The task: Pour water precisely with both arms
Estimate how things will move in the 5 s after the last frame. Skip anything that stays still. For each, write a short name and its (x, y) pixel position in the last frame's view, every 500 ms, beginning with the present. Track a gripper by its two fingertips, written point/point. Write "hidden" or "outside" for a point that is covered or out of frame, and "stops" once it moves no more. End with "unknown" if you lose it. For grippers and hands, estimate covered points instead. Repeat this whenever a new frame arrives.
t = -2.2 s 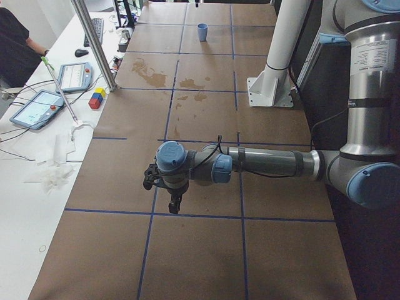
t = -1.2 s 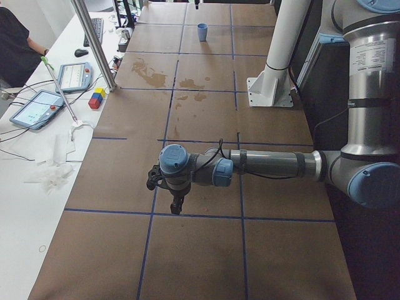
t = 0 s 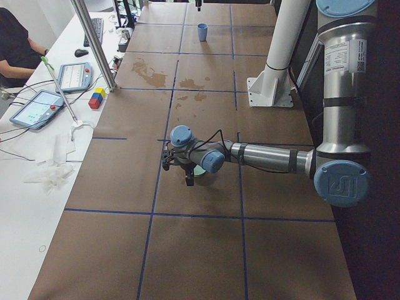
light green bowl: (196, 168) (196, 168) hidden hidden hidden hidden hidden hidden (197, 87) stops
robot's left gripper: (192, 184)/(193, 167) (199, 184)/(199, 167) (199, 189)/(200, 173) (197, 180)/(198, 177) (191, 154)/(191, 153) (191, 111)/(191, 110) (194, 93)/(194, 93) (197, 94)/(197, 93) (194, 95)/(195, 88) (188, 87)/(189, 74) (188, 86)/(188, 73)
robot's right gripper: (199, 14)/(197, 9) (200, 14)/(198, 10) (200, 14)/(198, 10) (200, 14)/(197, 10) (200, 14)/(197, 10) (200, 15)/(198, 11) (199, 15)/(197, 11) (199, 15)/(197, 11) (199, 15)/(196, 11) (199, 17)/(196, 13) (204, 24)/(201, 19)

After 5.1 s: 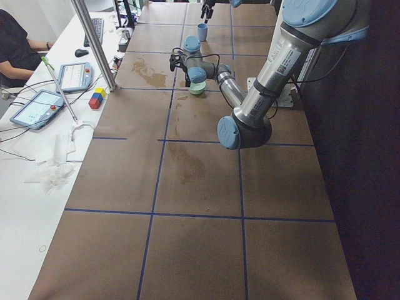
robot's right gripper: (205, 25)/(202, 20) (205, 22)/(202, 18) (202, 22)/(201, 17) (205, 27)/(204, 21) (207, 30)/(206, 24) (206, 33)/(206, 26) (205, 35)/(205, 28) (205, 37)/(204, 30) (205, 37)/(204, 30) (203, 40)/(202, 33) (201, 38)/(201, 31)

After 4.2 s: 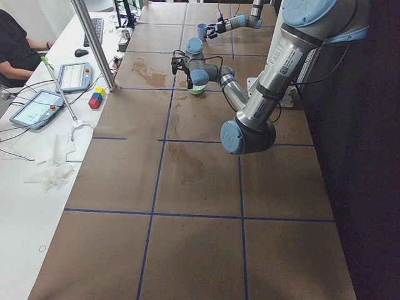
blue cup: (202, 32) (202, 32) (201, 32) (199, 32) (197, 32) (194, 39) (191, 46) (188, 51) hidden hidden hidden
robot's right gripper: (204, 38)/(203, 32) (202, 39)/(202, 32) (200, 38)/(200, 31) (198, 38)/(198, 31) (194, 37)/(194, 31) (187, 41)/(186, 35) (183, 51)/(181, 43) (188, 63)/(185, 55) (191, 69)/(187, 60) stops

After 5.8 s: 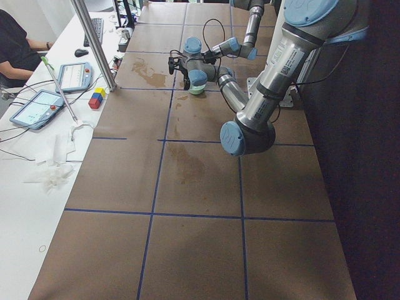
blue cup: hidden hidden hidden hidden hidden (200, 26) (198, 29) (195, 31) stops
robot's right gripper: (191, 73)/(186, 62) (192, 72)/(187, 61) (194, 65)/(190, 55) (197, 50)/(194, 43) (200, 35)/(198, 28) (198, 32)/(196, 26) (194, 34)/(193, 29) (192, 36)/(191, 32) (192, 37)/(191, 33) (193, 38)/(192, 32) (194, 35)/(193, 30)

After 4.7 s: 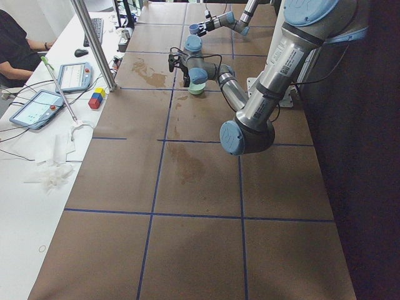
light green bowl: (197, 87) (197, 87) (196, 87) (196, 87) (196, 87) (196, 87) (195, 87) (193, 86) (191, 86) (181, 91) (179, 111)
robot's left gripper: (186, 87)/(185, 73) (186, 86)/(185, 72) (186, 85)/(185, 71) (187, 85)/(186, 71) (192, 90)/(191, 77) (197, 95)/(195, 83) (199, 97)/(197, 87) (198, 95)/(197, 91) (195, 93)/(195, 92) (183, 94)/(182, 93) (178, 117)/(178, 117)
robot's right gripper: (193, 37)/(192, 31) (196, 33)/(195, 28) (199, 28)/(197, 24) (199, 23)/(197, 19) (190, 14)/(189, 11) (183, 7)/(182, 4) outside outside outside outside outside

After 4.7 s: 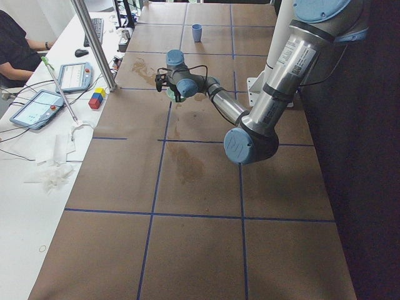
light green bowl: (176, 94) (182, 127) (187, 154) (189, 165) (190, 174) stops
robot's left gripper: (179, 102)/(179, 101) (179, 135)/(179, 135) (188, 167)/(188, 166) (189, 179)/(189, 178) (182, 179)/(184, 171) (162, 187)/(168, 168) (146, 198)/(155, 177) (156, 205)/(164, 183) (162, 208)/(169, 186) (168, 210)/(174, 187) (169, 208)/(175, 186)
robot's right gripper: outside outside (186, 1)/outside (185, 1)/outside (188, 2)/outside (193, 1)/outside (196, 2)/outside (199, 3)/outside (201, 4)/outside stops

